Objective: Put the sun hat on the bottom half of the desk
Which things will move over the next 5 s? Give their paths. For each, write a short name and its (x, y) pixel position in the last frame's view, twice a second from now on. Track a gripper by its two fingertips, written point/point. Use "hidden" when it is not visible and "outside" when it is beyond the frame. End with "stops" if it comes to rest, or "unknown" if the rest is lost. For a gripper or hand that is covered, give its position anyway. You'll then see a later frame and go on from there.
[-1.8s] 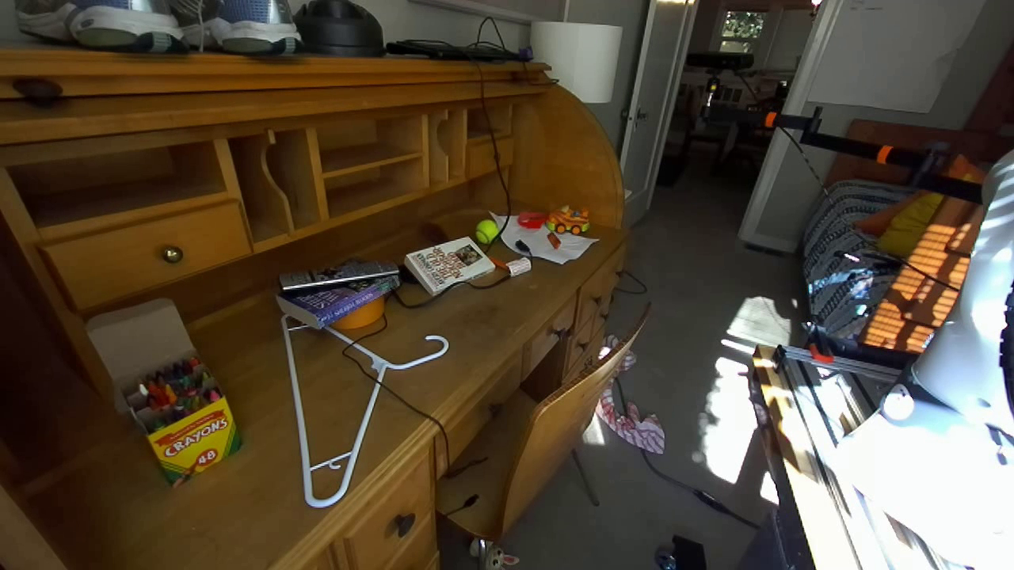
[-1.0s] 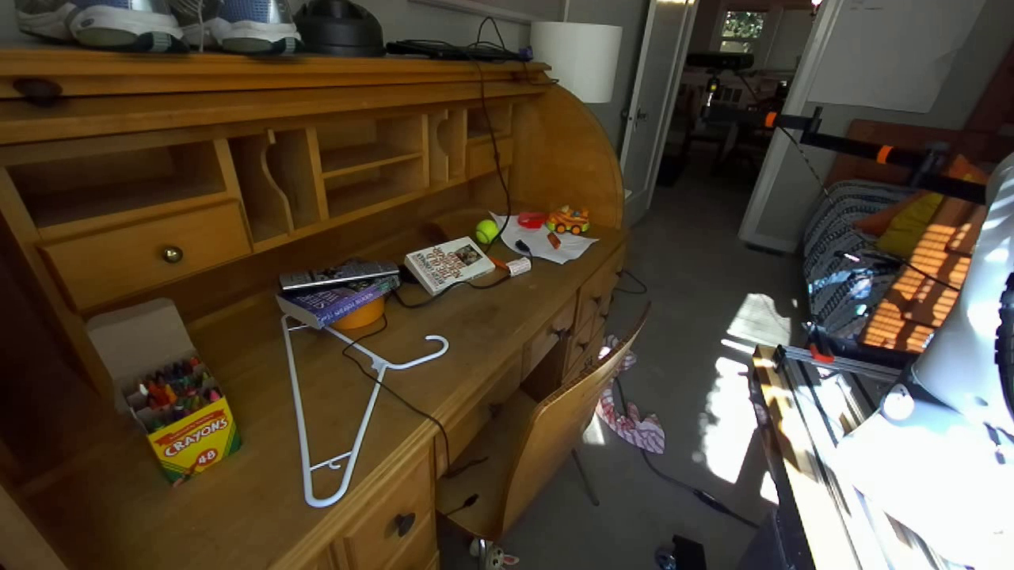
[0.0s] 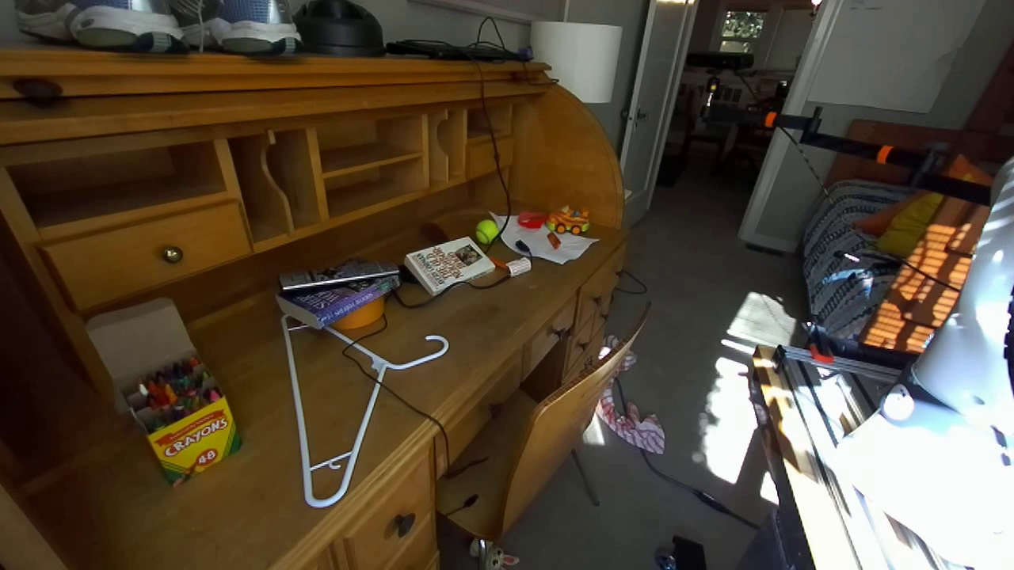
straw sun hat: hidden (435, 16) (486, 56) (515, 96) (528, 126) (534, 151) (547, 163) (563, 160) (545, 169) (543, 183) (548, 190)
gripper: outside outside outside outside (546, 31)/(546, 33) (549, 43)/(549, 45) (561, 78)/(561, 79) (582, 70)/(582, 72) (551, 90)/(551, 92) (557, 95)/(557, 97) (566, 110)/(565, 112)

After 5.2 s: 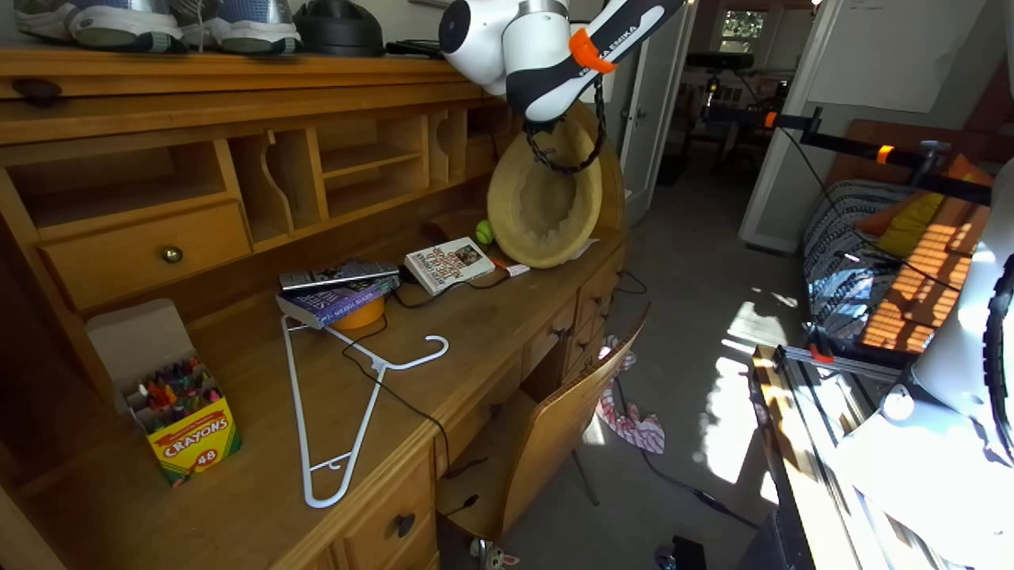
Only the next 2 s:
straw sun hat: (545, 192) (524, 200) (513, 214) (504, 225) (496, 252)
gripper: (561, 113)/(560, 114) (520, 126)/(520, 128) (493, 153)/(493, 155) (476, 188)/(476, 189) (466, 195)/(461, 209)

